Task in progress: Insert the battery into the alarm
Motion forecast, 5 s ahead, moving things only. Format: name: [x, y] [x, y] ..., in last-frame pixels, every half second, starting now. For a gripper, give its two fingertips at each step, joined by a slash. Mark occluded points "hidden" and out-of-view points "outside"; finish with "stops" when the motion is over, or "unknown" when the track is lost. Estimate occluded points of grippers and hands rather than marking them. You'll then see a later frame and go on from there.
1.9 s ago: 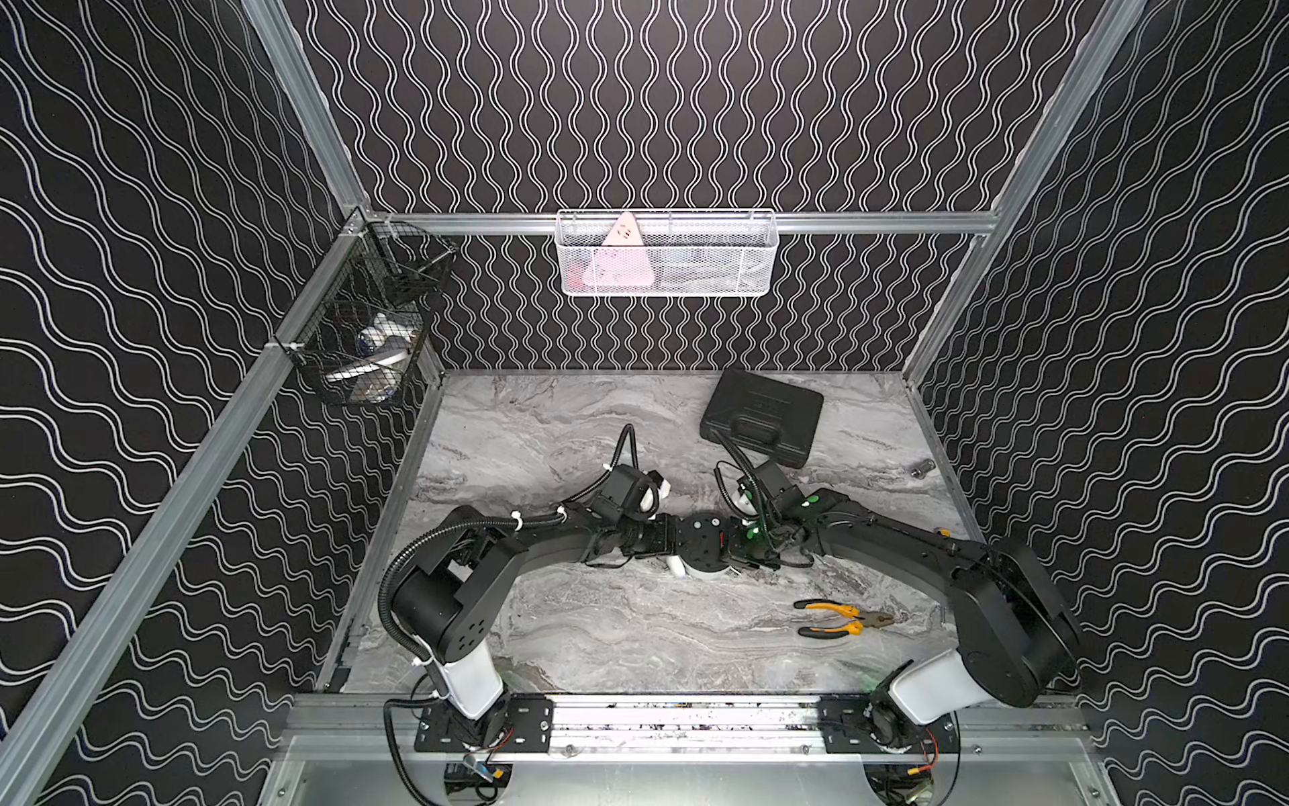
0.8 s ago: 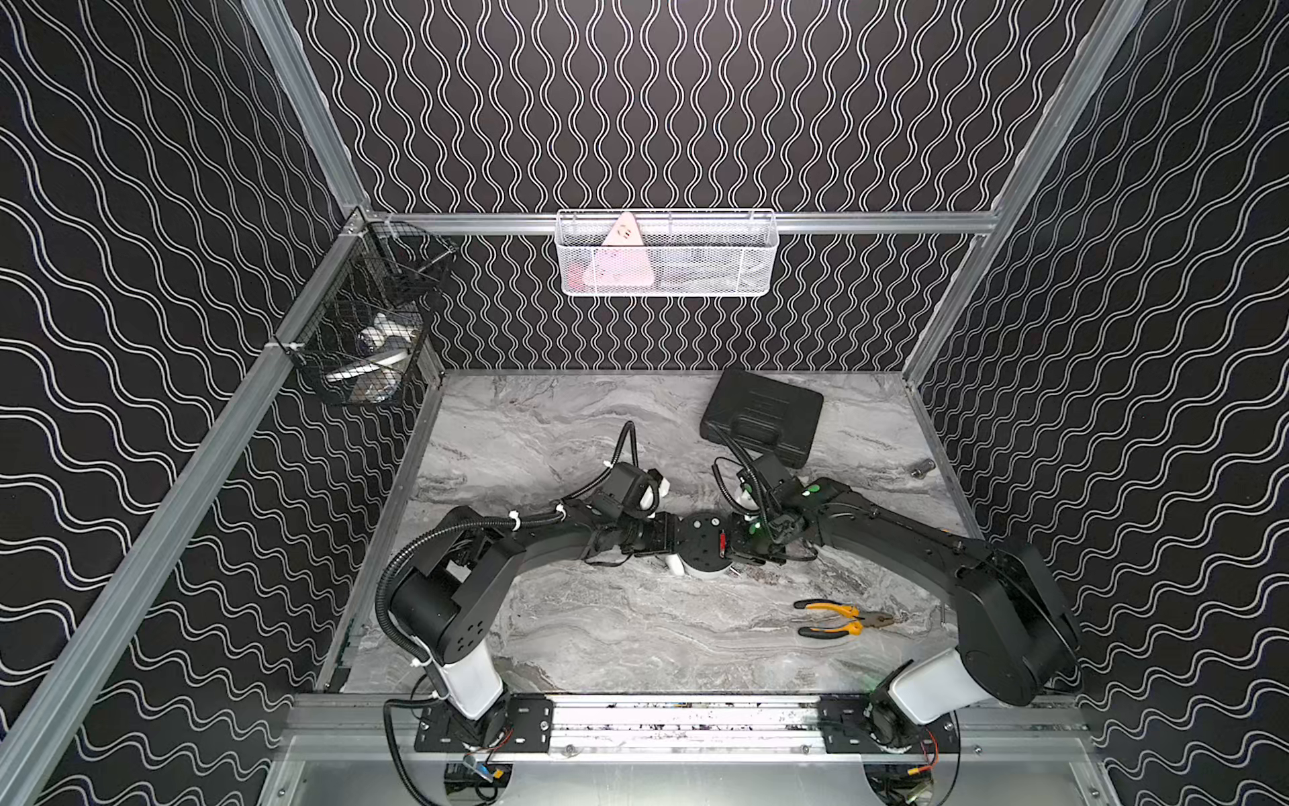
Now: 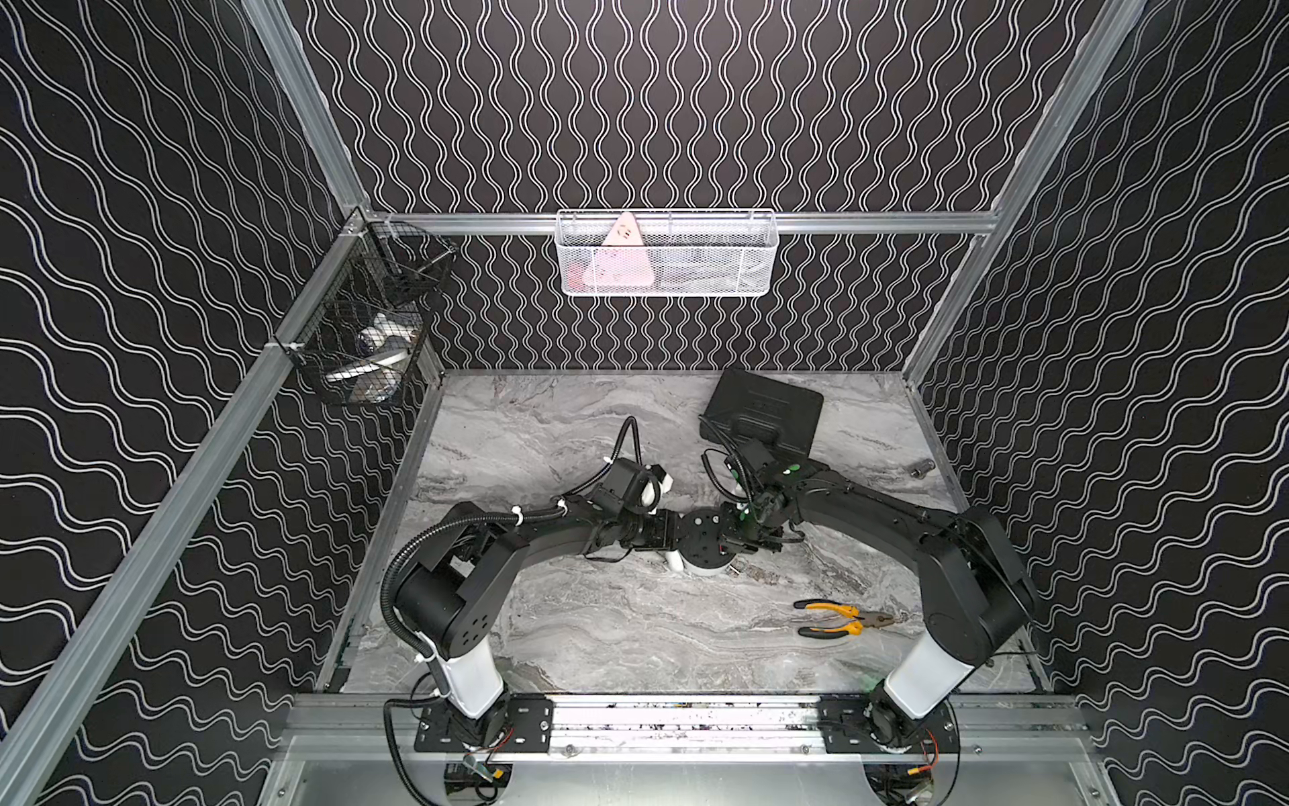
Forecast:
small black battery cover: [777, 540] [777, 540] [777, 540] [777, 540] [777, 540] [775, 540] [775, 539] [772, 520] [764, 506] stops
robot's left gripper: [669, 545]/[688, 545] [668, 544]/[688, 543] [667, 543]/[687, 542] [654, 541]/[686, 541] [650, 519]/[692, 517] [633, 520]/[676, 517] [633, 520]/[676, 516] [665, 509]/[707, 513] [735, 516]/[772, 528] [742, 512]/[763, 515] [754, 514]/[768, 516]
robot's right gripper: [724, 551]/[724, 551] [721, 535]/[721, 535] [720, 544]/[720, 544] [754, 507]/[765, 512] [780, 521]/[788, 524] [771, 535]/[774, 537] [773, 535]/[773, 535] [771, 513]/[771, 513] [763, 499]/[763, 499] stops

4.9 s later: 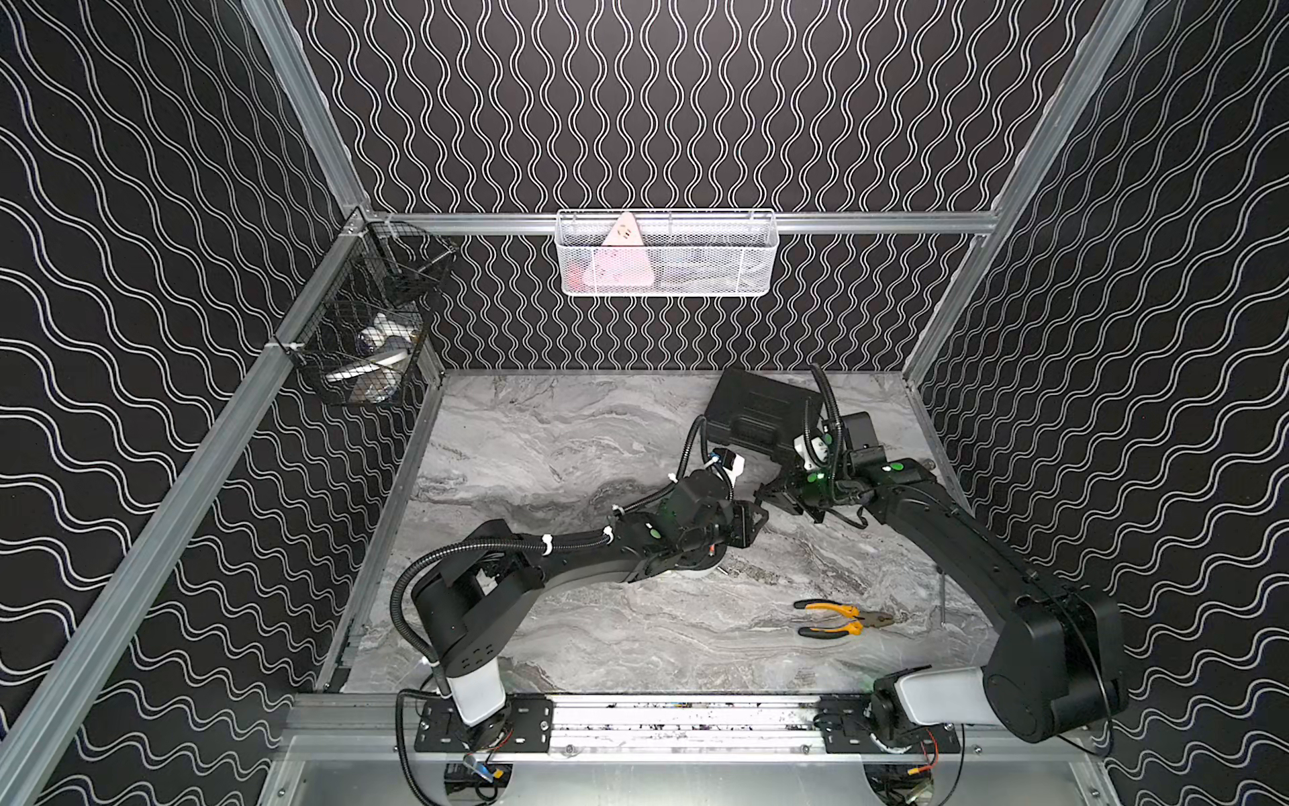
small black battery cover: [759, 500] [757, 500] [757, 498] [751, 486] [750, 476] [750, 467] stops
robot's left gripper: [753, 513]/[768, 515] [753, 511]/[764, 513] [756, 512]/[758, 512] [744, 504]/[746, 505] [725, 479]/[727, 481] [738, 475]/[739, 476] stops
robot's right gripper: [759, 494]/[759, 494] [758, 494]/[758, 494] [756, 494]/[757, 494] [762, 476]/[773, 488] [779, 463]/[790, 476] [770, 458]/[779, 470] [766, 449]/[770, 455] stops

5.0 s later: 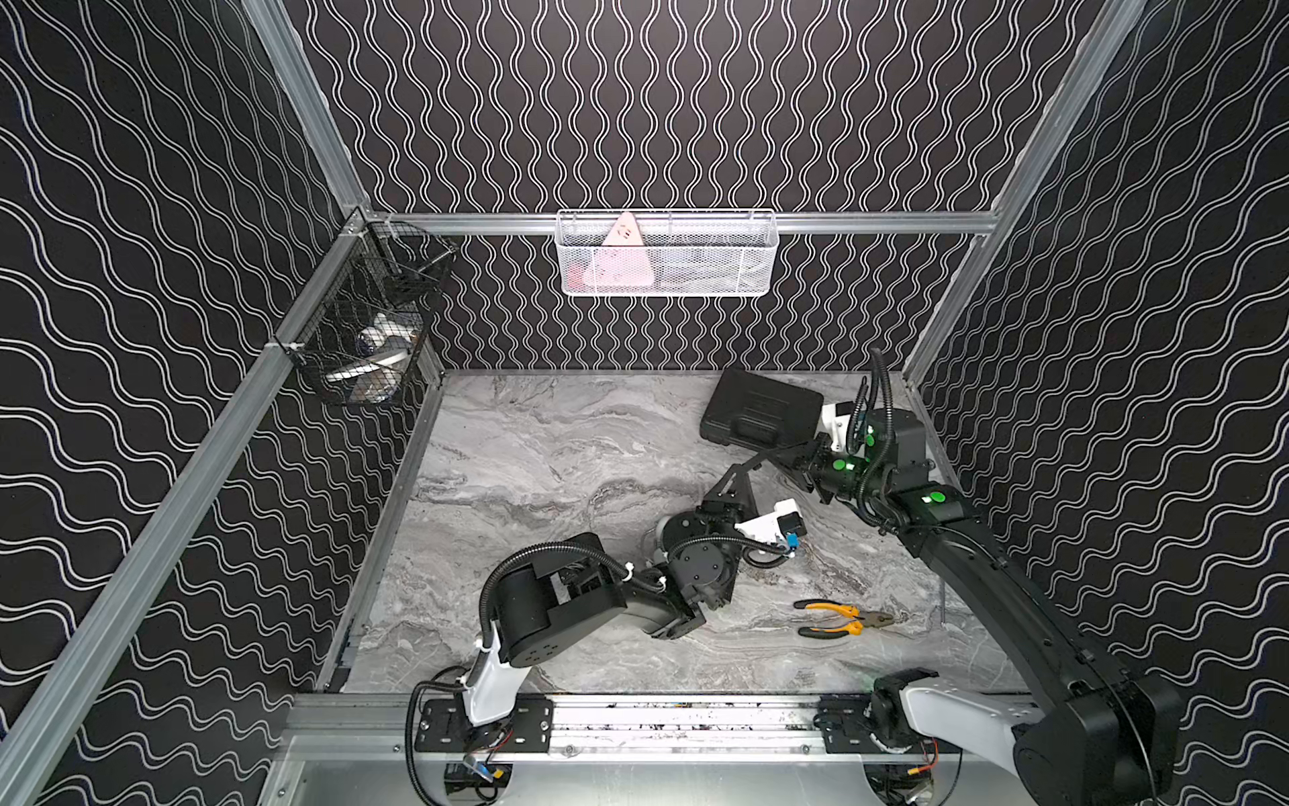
small black battery cover: [753, 463] [758, 458] [757, 458] [737, 489] [719, 520] [715, 534] stops
robot's left gripper: [739, 466]/[745, 473] [734, 478]/[754, 503] [685, 503]/[721, 540] [639, 486]/[685, 512] [628, 511]/[669, 512] [640, 519]/[680, 518] [646, 530]/[686, 531] [648, 541]/[683, 541] [650, 547]/[681, 544] stops
robot's right gripper: [768, 454]/[768, 454] [773, 446]/[773, 447] [777, 445]/[778, 445] [749, 475]/[749, 475] [718, 511]/[718, 511] [714, 519]/[714, 519] [718, 526]/[718, 526] stops

